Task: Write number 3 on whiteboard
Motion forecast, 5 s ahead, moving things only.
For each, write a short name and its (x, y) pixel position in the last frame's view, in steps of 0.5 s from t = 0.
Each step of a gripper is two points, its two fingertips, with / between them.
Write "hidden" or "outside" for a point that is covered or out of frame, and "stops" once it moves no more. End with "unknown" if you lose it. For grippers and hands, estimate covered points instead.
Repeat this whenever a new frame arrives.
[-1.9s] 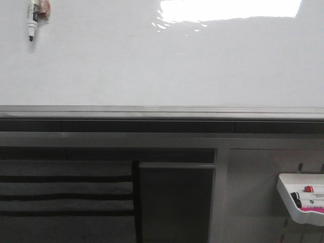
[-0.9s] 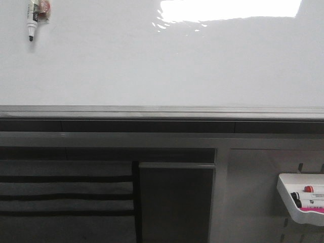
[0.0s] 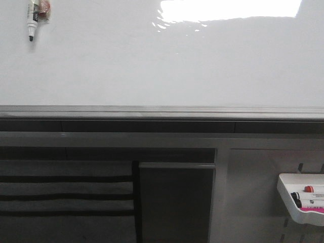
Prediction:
black marker with taped red magnet: (36, 11) (36, 11) (36, 11) (36, 11) (36, 11) (36, 11) (36, 11) (36, 12) (33, 13) (96, 28) (106, 30)
left gripper: outside outside outside outside outside (13, 11)/(10, 1) (36, 19)/(37, 4) (44, 26)/(47, 7) (24, 34)/(18, 20) (69, 67)/(66, 33) (77, 68)/(76, 30)
right gripper: outside outside outside outside outside (268, 13)/(301, 14) (265, 15)/(298, 16) (268, 15)/(301, 16) (295, 9)/(322, 8) (212, 47)/(253, 36) (115, 26)/(144, 21)

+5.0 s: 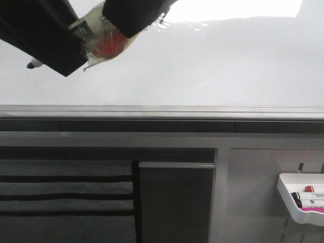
black marker with taped red magnet: (106, 30) (109, 28) (114, 27) (209, 23) (249, 23) (213, 26) (183, 29) (174, 32) (165, 35) (151, 13) (159, 7)
left gripper: (77, 68)/(76, 30) (79, 65)/(77, 28) (78, 57)/(83, 24) outside outside outside outside outside outside outside (2, 13)/(8, 1)
right gripper: (115, 26)/(144, 21) (114, 28)/(144, 22) (123, 24)/(150, 18) (224, 16)/(241, 15) (265, 15)/(276, 16) (223, 19)/(234, 20) (187, 23)/(199, 24) (178, 26)/(190, 27) (169, 29)/(181, 30) outside outside

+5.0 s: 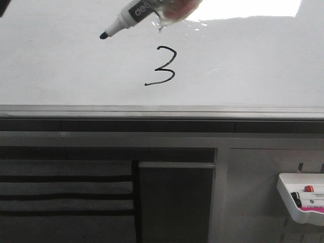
black marker with taped red magnet: (159, 7) (154, 5) (154, 5) (155, 5) (76, 28) (37, 32) (28, 36) stops
left gripper: (2, 13)/(8, 1) (112, 27)/(117, 10) (131, 31)/(128, 8) (130, 31)/(129, 8) (58, 56)/(51, 39) (31, 60)/(32, 39) (34, 58)/(33, 36) outside outside outside outside

